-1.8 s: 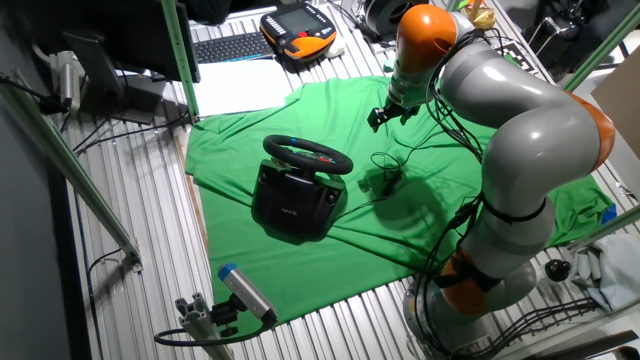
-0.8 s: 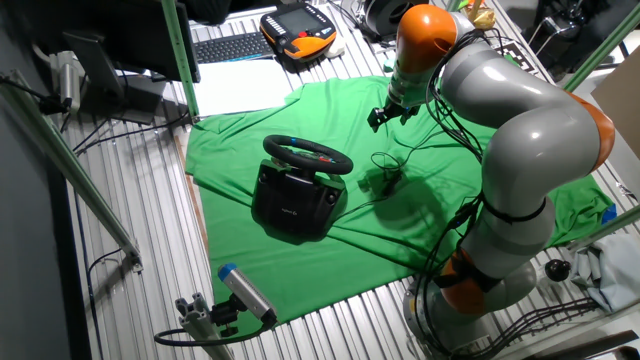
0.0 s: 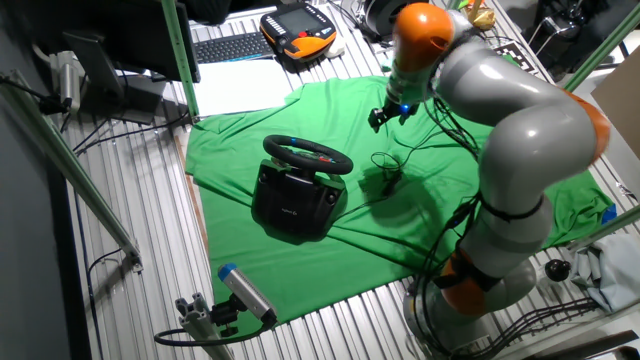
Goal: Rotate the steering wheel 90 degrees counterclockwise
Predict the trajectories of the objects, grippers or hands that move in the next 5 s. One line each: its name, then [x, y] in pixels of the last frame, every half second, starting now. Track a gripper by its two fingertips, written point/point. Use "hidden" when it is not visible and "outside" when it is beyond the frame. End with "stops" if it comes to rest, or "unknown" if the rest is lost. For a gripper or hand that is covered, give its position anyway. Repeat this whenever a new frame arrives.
gripper: [375, 129]/[399, 123] [380, 131]/[393, 125] [384, 130]/[388, 128] [386, 129]/[386, 129] [386, 128]/[386, 128] [386, 128]/[386, 128] [385, 129]/[385, 129] [383, 129]/[383, 129] [366, 124]/[366, 124] [354, 126]/[354, 126] [339, 136]/[339, 136]

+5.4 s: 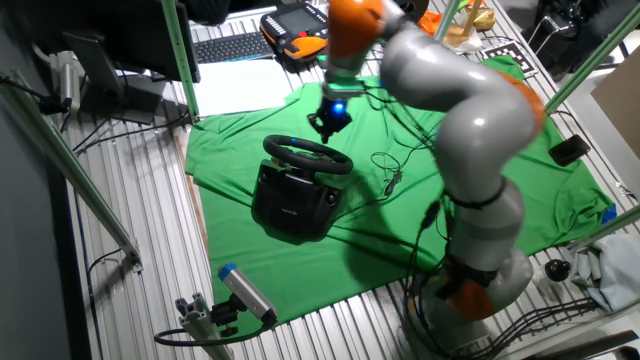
gripper: [326, 140]/[326, 140] [322, 142]/[322, 142] [322, 142]/[322, 142] [322, 142]/[322, 142] [319, 145]/[319, 145] [314, 149]/[314, 149] [314, 149]/[314, 149] [315, 149]/[315, 149] [315, 149]/[315, 149] [314, 149]/[314, 149] [313, 155]/[313, 155]

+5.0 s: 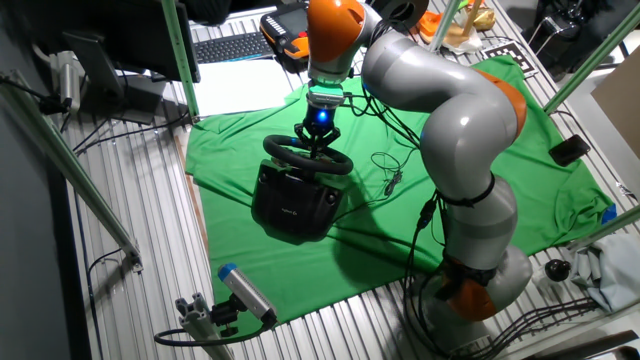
gripper: [313, 155]/[313, 155] [312, 157]/[312, 157] [312, 161]/[312, 161] [315, 161]/[315, 161] [317, 161]/[317, 161] [319, 161]/[319, 161] [321, 161]/[321, 161] stops

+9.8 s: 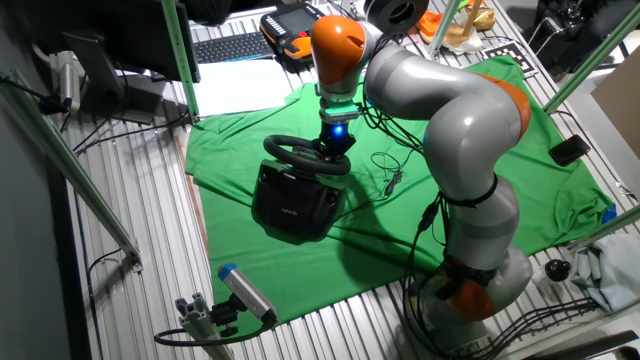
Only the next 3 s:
gripper: [332, 162]/[332, 162] [330, 161]/[330, 161] [329, 158]/[329, 158] [333, 149]/[333, 149] [340, 136]/[340, 136] [352, 136]/[352, 136] [353, 136]/[353, 136]

